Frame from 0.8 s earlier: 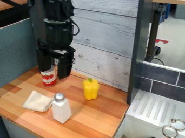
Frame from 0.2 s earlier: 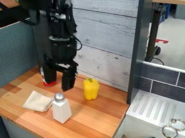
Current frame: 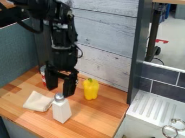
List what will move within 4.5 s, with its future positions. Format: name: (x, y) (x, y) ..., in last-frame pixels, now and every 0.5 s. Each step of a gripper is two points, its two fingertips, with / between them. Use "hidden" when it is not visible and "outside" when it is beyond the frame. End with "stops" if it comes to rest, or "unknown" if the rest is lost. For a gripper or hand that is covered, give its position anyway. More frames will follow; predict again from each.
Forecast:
white salt shaker: (62, 109) (63, 110) (64, 105) (65, 90) (63, 68) (64, 74) (65, 78) (66, 80) (66, 82) (66, 82)
black robot gripper: (52, 88)/(69, 96) (54, 98)/(69, 104) (56, 99)/(69, 104) (57, 85)/(69, 89) (57, 64)/(68, 67) (58, 70)/(69, 73) (58, 73)/(69, 76) (58, 72)/(70, 75) (57, 72)/(71, 74) (51, 65)/(67, 67)

